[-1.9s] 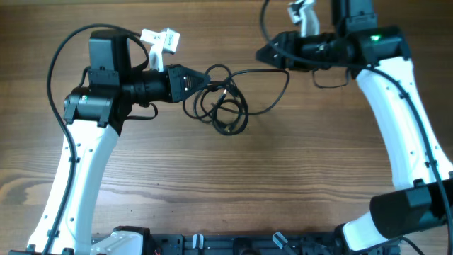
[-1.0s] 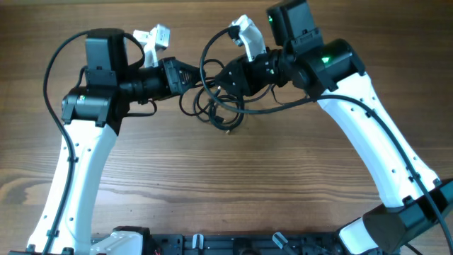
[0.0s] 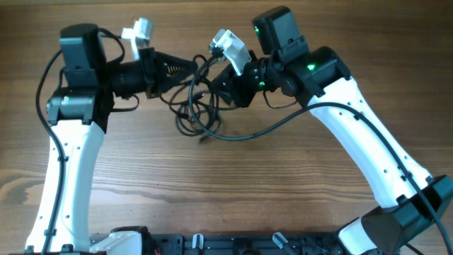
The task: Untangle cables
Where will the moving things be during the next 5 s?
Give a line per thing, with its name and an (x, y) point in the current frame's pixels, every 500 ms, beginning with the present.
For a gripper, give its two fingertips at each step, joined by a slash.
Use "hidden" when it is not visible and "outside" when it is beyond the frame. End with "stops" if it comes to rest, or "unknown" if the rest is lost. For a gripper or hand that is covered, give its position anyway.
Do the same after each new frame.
black cable 1: (196, 108) (204, 106) (213, 105) (242, 108) (232, 109) (234, 114) (236, 119) (233, 114) (229, 109) (219, 105) (209, 101)
black cable 2: (196, 101) (212, 96) (227, 92) (264, 101) (239, 109) (241, 113) (242, 118) (240, 114) (236, 110) (226, 109) (217, 108)
black cable 3: (204, 96) (235, 84) (266, 72) (283, 83) (244, 100) (244, 105) (245, 109) (243, 106) (240, 103) (231, 103) (223, 103)
robot's left gripper: (195, 66)/(195, 66) (181, 63)/(181, 63) (164, 83)/(164, 83) (151, 89)/(151, 89) (156, 88)/(156, 87) (219, 83)/(226, 80) (232, 91)/(239, 89) (238, 93)/(238, 93) (221, 79)/(221, 79) (197, 68)/(197, 68) (196, 70)/(196, 70)
robot's right gripper: (210, 88)/(210, 87) (221, 67)/(221, 67) (305, 36)/(306, 36) (317, 46)/(317, 46) (257, 81)/(279, 81) (305, 62)/(337, 72) (312, 59)/(344, 70) (312, 60)/(344, 70) (285, 64)/(313, 65) (226, 81)/(247, 72) (224, 80)/(235, 74)

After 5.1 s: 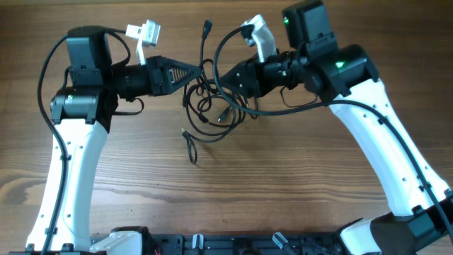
black cable 1: (207, 101) (220, 101) (233, 101) (240, 101) (239, 103) (239, 103) (238, 102) (225, 109) (221, 114) (219, 118) (220, 111)
black cable 2: (215, 108) (235, 108) (255, 108) (268, 108) (268, 108) (268, 108) (268, 107) (256, 110) (252, 112) (251, 115) (250, 105)
black cable 3: (221, 103) (235, 100) (249, 97) (257, 96) (256, 97) (256, 98) (256, 97) (236, 101) (231, 104) (231, 106) (240, 93)
robot's left gripper: (198, 70)/(198, 70) (201, 71)/(201, 71) (182, 66)/(182, 66) (224, 84)/(231, 84) (228, 81)/(238, 81) (228, 89)/(240, 91) (232, 63)/(244, 64) (207, 64)/(207, 64) (205, 69)/(205, 69) (210, 72)/(210, 72) (200, 78)/(200, 78)
robot's right gripper: (221, 82)/(231, 76) (220, 68)/(220, 68) (286, 65)/(287, 66) (255, 74)/(256, 74) (253, 75)/(253, 75) (253, 75)/(253, 75) (253, 76)/(254, 76) (246, 77)/(258, 75) (224, 87)/(235, 78) (223, 83)/(223, 83) (269, 64)/(269, 64)

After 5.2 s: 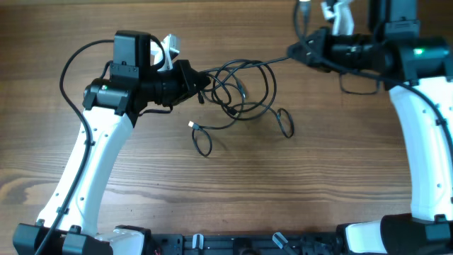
black cable 1: (221, 108) (221, 110) (222, 114) (228, 122) (238, 129) (239, 129) (241, 131) (240, 126) (231, 99) (216, 79) (198, 81)
black cable 2: (252, 98) (251, 103) (253, 108) (258, 114) (266, 120) (268, 120) (272, 124) (271, 122) (247, 112) (224, 109) (215, 114)
black cable 3: (246, 85) (251, 91) (254, 99) (262, 109) (272, 116) (276, 116) (280, 119) (275, 120) (247, 108) (221, 102) (208, 107)
robot's left gripper: (205, 80)/(205, 80) (208, 63)/(208, 63) (209, 67)/(209, 67) (176, 71)/(191, 69) (228, 85)/(244, 82) (245, 99)/(253, 98) (253, 98)/(255, 98) (244, 91)/(244, 91) (237, 43)/(238, 43) (203, 28)/(203, 28) (162, 20)/(162, 20)
robot's right gripper: (293, 50)/(293, 51) (305, 75)/(305, 75) (307, 85)/(307, 85) (310, 87)/(310, 87) (319, 80)/(320, 80) (320, 79)/(320, 79) (320, 79)/(320, 79) (305, 77)/(328, 81) (281, 68)/(301, 70) (252, 76)/(264, 67) (220, 92)/(230, 85)

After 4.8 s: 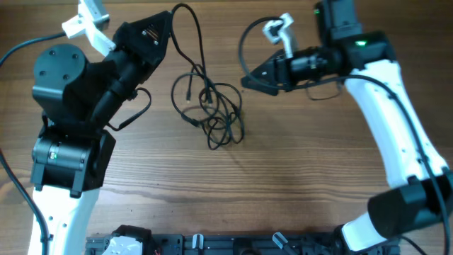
black cable 1: (202, 79) (193, 84) (188, 84) (180, 96) (174, 92) (168, 78) (177, 76) (296, 94) (240, 107) (229, 128) (227, 129)
black cable 2: (217, 113) (212, 116) (211, 118) (203, 125) (197, 122) (193, 112) (207, 98) (306, 76) (245, 85) (230, 104) (230, 110)
black cable 3: (211, 106) (202, 108) (200, 109) (194, 117) (187, 113) (181, 101) (202, 78) (313, 61) (259, 66) (244, 82) (248, 88)
robot's left gripper: (166, 16)/(166, 16) (146, 17)/(146, 17) (138, 17)/(138, 17) (110, 41)/(110, 41) (105, 16)/(105, 16) outside (101, 34)/(101, 34) (73, 62)/(73, 62) (122, 61)/(122, 61) (201, 81)/(210, 81) (226, 83)/(241, 82)
robot's right gripper: (240, 84)/(250, 75) (205, 98)/(216, 93) (199, 106)/(205, 104) (272, 61)/(273, 61) (196, 102)/(209, 98) (159, 111)/(171, 109) (205, 98)/(205, 98) (314, 42)/(314, 43) (253, 45)/(254, 45) (252, 55)/(253, 55) (252, 57)/(252, 57)

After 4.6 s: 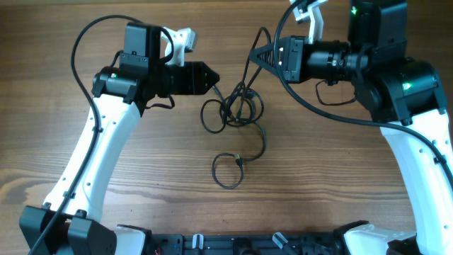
black cable 1: (234, 133) (225, 127) (216, 122) (189, 101) (148, 97) (127, 103) (149, 92) (162, 83) (171, 79) (175, 79) (201, 54)
black cable 2: (234, 109) (230, 110) (226, 110) (228, 109) (242, 105) (254, 105) stops
black cable 3: (246, 86) (249, 89) (251, 92) (261, 90) (303, 87) (314, 81) (258, 71) (250, 73) (244, 73) stops
robot's left gripper: (204, 77)/(217, 77) (231, 86)/(245, 86) (219, 85)/(219, 85) (130, 51)/(130, 51) (74, 69)/(74, 69) (47, 82)/(47, 82) (125, 50)/(125, 50) (136, 47)/(136, 46) (134, 23)/(134, 22) (136, 22)/(135, 21) (123, 76)/(131, 55)
robot's right gripper: (252, 55)/(252, 55) (252, 58)/(252, 58) (278, 71)/(279, 71) (319, 78)/(319, 78) (374, 80)/(374, 80) (376, 70)/(376, 71) (247, 79)/(265, 81) (234, 70)/(257, 56) (178, 93)/(186, 63) (173, 79)/(173, 78) (237, 50)/(237, 50)

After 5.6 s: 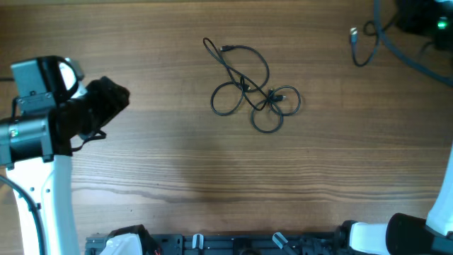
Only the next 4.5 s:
black cable 1: (372, 40) (425, 60) (436, 88) stops
black cable 2: (255, 105) (255, 105) (255, 105) (255, 105) (255, 105) (253, 106) (218, 103) (211, 99) (209, 96) (178, 92)
black cable 3: (243, 72) (243, 72) (243, 72) (243, 72) (243, 72) (242, 72) (232, 79) (228, 79) (229, 81) (246, 85)
robot's left gripper: (109, 109)/(128, 92) (161, 103)/(184, 95) (185, 100)/(208, 94) (204, 89)/(226, 83) (239, 100)/(253, 95) (239, 105)/(240, 105) (202, 92)/(202, 92) (193, 88)/(193, 88) (193, 86)/(193, 86) (125, 75)/(125, 75)
robot's right gripper: outside outside outside (391, 25)/(411, 49) (351, 32)/(378, 50) (335, 37)/(363, 50) (257, 42)/(283, 38) (213, 73)/(232, 70) (201, 82)/(204, 83) (259, 76)/(261, 77)

